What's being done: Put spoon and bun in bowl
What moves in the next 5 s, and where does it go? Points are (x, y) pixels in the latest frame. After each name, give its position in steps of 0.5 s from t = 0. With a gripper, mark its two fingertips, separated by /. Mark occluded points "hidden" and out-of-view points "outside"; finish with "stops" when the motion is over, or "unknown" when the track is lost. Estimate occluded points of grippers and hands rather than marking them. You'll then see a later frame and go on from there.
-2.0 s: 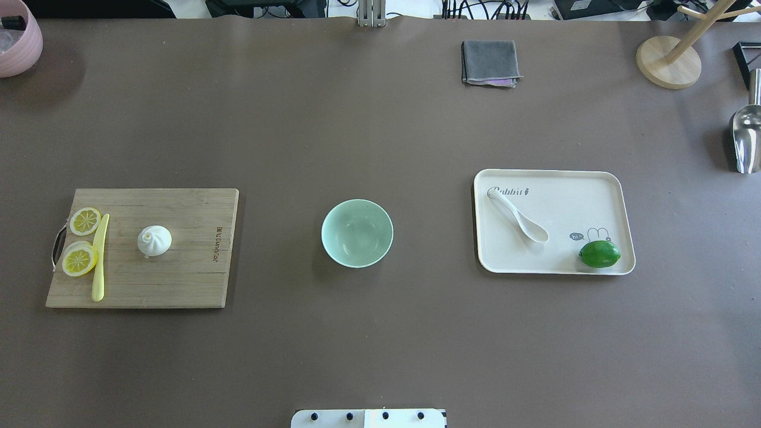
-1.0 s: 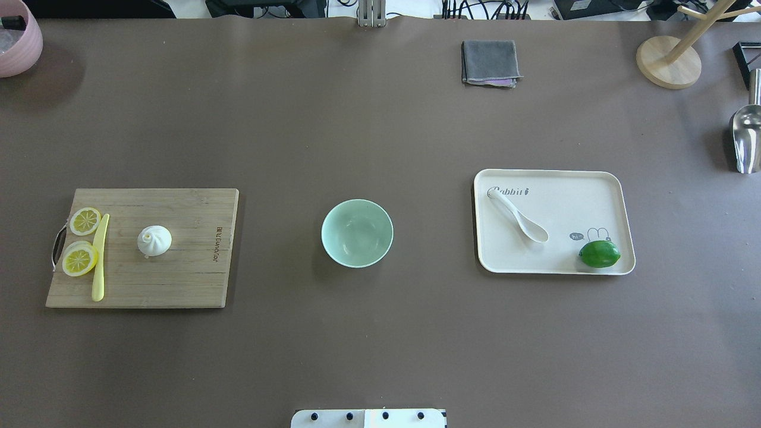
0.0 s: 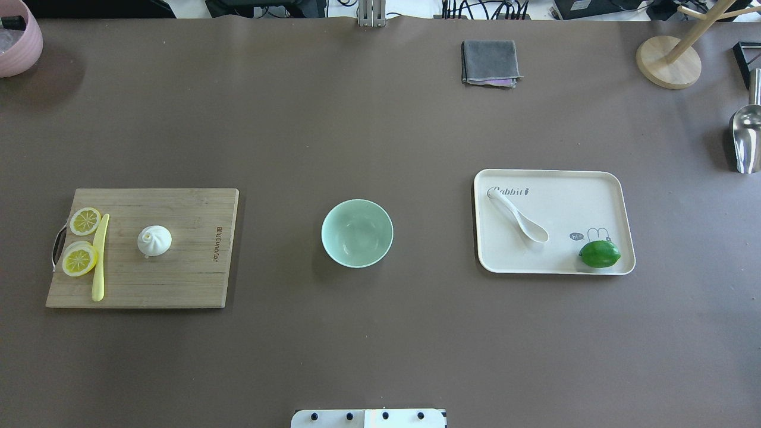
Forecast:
white ceramic spoon: (520, 216) (520, 216) (520, 216) (520, 216) (519, 216) (505, 207) (450, 201) (380, 209) (354, 207) (366, 196) (375, 184)
robot's left gripper: outside outside outside outside outside outside outside/(22, 167) (64, 182)/(107, 186) (91, 195)/(133, 200) (123, 226)/(163, 232) (141, 242)/(169, 247)
robot's right gripper: outside (705, 192)/(741, 179) (582, 195)/(611, 176) (517, 224)/(542, 206) (509, 227)/(526, 215) (504, 216)/(513, 211) (445, 199)/(455, 197) (364, 210)/(376, 213) (349, 203)/(360, 209) (354, 190)/(371, 199) (345, 174)/(385, 197)

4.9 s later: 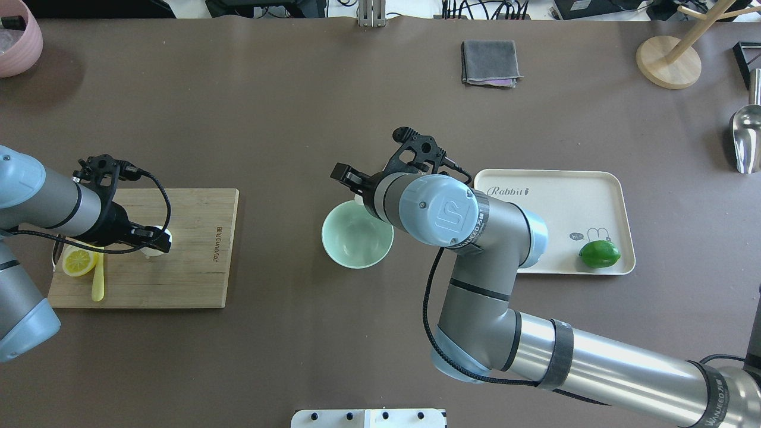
white steamed bun: (155, 240) (173, 234) (260, 217) (320, 223) (361, 228) stops
robot's left gripper: (137, 241)/(170, 247) (160, 238)/(170, 240) (258, 219)/(265, 220) (343, 234)/(348, 234) (314, 225)/(351, 225) (225, 192)/(270, 198) (72, 164)/(117, 178) outside outside outside outside
robot's right gripper: (345, 177)/(384, 199) (363, 159)/(403, 183) (436, 160)/(477, 180) (507, 161)/(550, 176) (544, 173)/(587, 180) (586, 186)/(629, 187) (649, 195)/(694, 193) (740, 194)/outside outside outside outside

